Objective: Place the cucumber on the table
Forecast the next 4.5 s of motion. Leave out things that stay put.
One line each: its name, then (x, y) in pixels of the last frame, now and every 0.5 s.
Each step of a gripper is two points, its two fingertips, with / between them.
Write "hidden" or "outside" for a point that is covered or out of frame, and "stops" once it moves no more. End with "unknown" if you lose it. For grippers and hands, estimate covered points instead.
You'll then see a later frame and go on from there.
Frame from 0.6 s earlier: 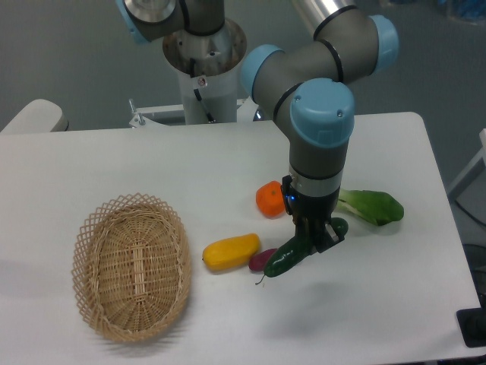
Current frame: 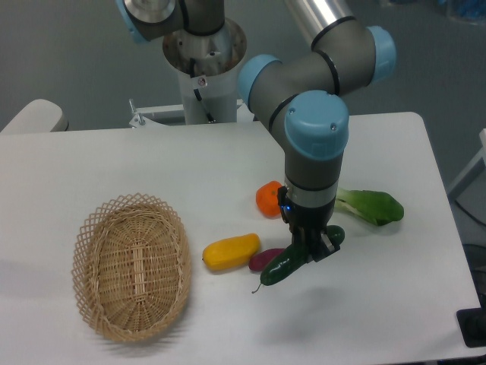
green cucumber: (302, 255) (307, 286) (305, 307) (293, 309) (288, 307) (287, 304) stops
gripper: (308, 256)/(299, 244) (311, 290)/(300, 280) (316, 303)/(303, 295) (300, 308)/(288, 302) (295, 299)/(285, 290) (295, 297)/(282, 287) (314, 309)/(279, 282) (254, 309)/(223, 278) (232, 273)/(207, 237) (288, 247)/(271, 206)

